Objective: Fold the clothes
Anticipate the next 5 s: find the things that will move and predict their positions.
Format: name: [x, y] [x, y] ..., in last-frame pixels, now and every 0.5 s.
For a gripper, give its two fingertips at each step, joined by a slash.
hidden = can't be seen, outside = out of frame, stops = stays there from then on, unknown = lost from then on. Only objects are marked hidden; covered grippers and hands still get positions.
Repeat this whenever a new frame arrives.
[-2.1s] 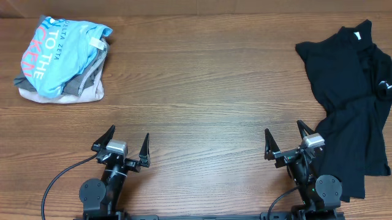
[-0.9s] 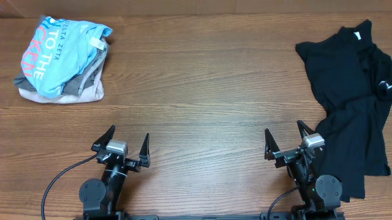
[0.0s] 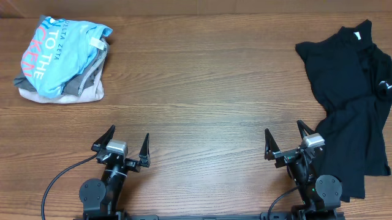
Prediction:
robot's left gripper: [114, 127]/[146, 133] [114, 127]/[146, 133] [114, 127]/[146, 133] [114, 127]/[146, 133] [114, 127]/[146, 133] [118, 122]/[150, 132] [122, 92]/[151, 94] [126, 64]/[155, 64] [140, 65]/[168, 67] [149, 68]/[178, 70] [146, 66]/[174, 67]
robot's right gripper: [266, 130]/[297, 121] [266, 130]/[297, 121] [266, 130]/[297, 121] [266, 130]/[297, 121] [265, 131]/[296, 121] [269, 124]/[302, 111] [270, 75]/[303, 71] [325, 53]/[351, 67] [347, 86]/[360, 104] [355, 91]/[364, 103] [354, 104]/[354, 104]

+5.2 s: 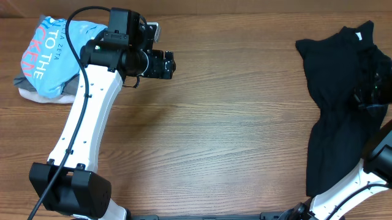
plain black t-shirt: [343, 110] [293, 115] [250, 120] [242, 120] [241, 120] [240, 119] [238, 117] [212, 87] [204, 77] stops
robot's left gripper: [146, 66]/[174, 66] [140, 59]/[171, 59] [112, 58]/[143, 54] [156, 42]/[186, 48] [230, 68]/[253, 85] [226, 79]/[240, 94] [210, 69]/[210, 69] [199, 16]/[200, 17] [197, 6]/[198, 6] [194, 12]/[194, 12] [193, 15]/[194, 15]
robot's right gripper: [345, 101]/[345, 101] [265, 85]/[265, 85] [206, 111]/[209, 111] [255, 73]/[274, 79] [314, 61]/[336, 79] [317, 63]/[340, 81] [318, 63]/[341, 80] [294, 66]/[317, 76] [254, 79]/[274, 79] [231, 89]/[251, 92] [229, 89]/[244, 92]

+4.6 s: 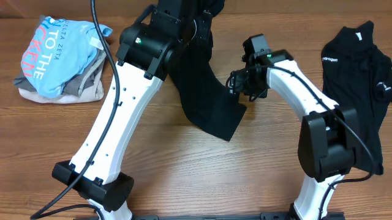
plain black t-shirt: [203, 76] [203, 76] [203, 76] [206, 78] [216, 84] [217, 95] stops
robot's left gripper: [194, 13]/[194, 13] [193, 14]/[193, 15] [193, 16]/[193, 16] [163, 8]/[171, 9] [136, 51]/[136, 51] [173, 42]/[188, 44] [183, 69]/[183, 69] [165, 66]/[182, 68] [164, 77]/[176, 78] [165, 91]/[166, 91] [157, 40]/[179, 41]
robot's right gripper: [231, 90]/[250, 93] [227, 89]/[240, 92] [233, 93]/[233, 93] [261, 86]/[261, 86] [288, 96]/[288, 96] [284, 103]/[284, 103] [284, 101]/[284, 101] [284, 100]/[284, 100] stops

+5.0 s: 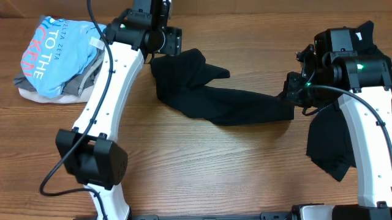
plain black t-shirt: [214, 95] [214, 95] [214, 95] [214, 95] [211, 87] [204, 70] [212, 98] [217, 114] stops
robot's left gripper: [157, 40]/[179, 41] [181, 58]/[199, 64] [177, 70]/[195, 73] [184, 70]/[185, 70] [126, 32]/[126, 32] [82, 18]/[82, 18] [114, 52]/[115, 52] [130, 79]/[130, 79] [130, 72]/[130, 72] stops
robot's right gripper: [283, 98]/[283, 98] [283, 98]/[283, 98] [283, 98]/[284, 98] [283, 98]/[283, 98] [298, 86]/[298, 86] [341, 78]/[341, 78] [319, 111]/[319, 111] [296, 134]/[304, 139] [265, 108]/[285, 113] [243, 127]/[261, 130] [244, 152]/[258, 155]

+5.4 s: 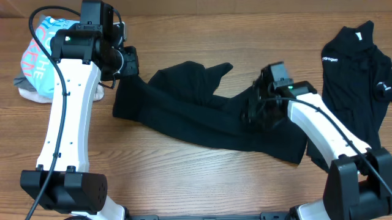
plain black t-shirt: [217, 114] [217, 114] [217, 114] [215, 93] [206, 80] [201, 81] stops
robot's right gripper: [241, 114]/[255, 116] [254, 105]/[268, 106] [258, 107]/[265, 108] [263, 74]/[263, 74] [279, 37]/[294, 42] [279, 61]/[297, 69] [265, 79]/[274, 85] [260, 77]/[268, 83] [270, 76]/[276, 81] [277, 74]/[283, 80] [273, 76]/[279, 82]

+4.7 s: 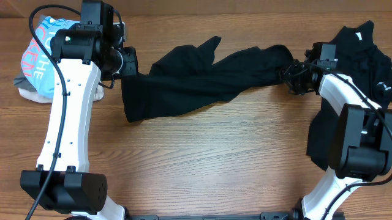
plain black t-shirt: [201, 81] [201, 81] [201, 81] [204, 77] [211, 68] [211, 100] [212, 119] [214, 107] [210, 101] stops
robot's left gripper: [128, 71]/[128, 71] [128, 71]/[128, 71] [128, 71]/[128, 71] [127, 69]/[128, 68] [102, 31]/[102, 31] [62, 21]/[62, 21] outside [64, 22]/[65, 22] [111, 19]/[112, 19] [121, 12]/[132, 11] [114, 22]/[144, 19]
robot's right gripper: [279, 73]/[285, 79] [272, 76]/[278, 81] [272, 78]/[272, 79] [289, 75]/[289, 75] [337, 60]/[338, 60] outside outside [376, 50]/[376, 50] [316, 37]/[316, 37] [292, 21]/[300, 24] [288, 28]/[314, 39]

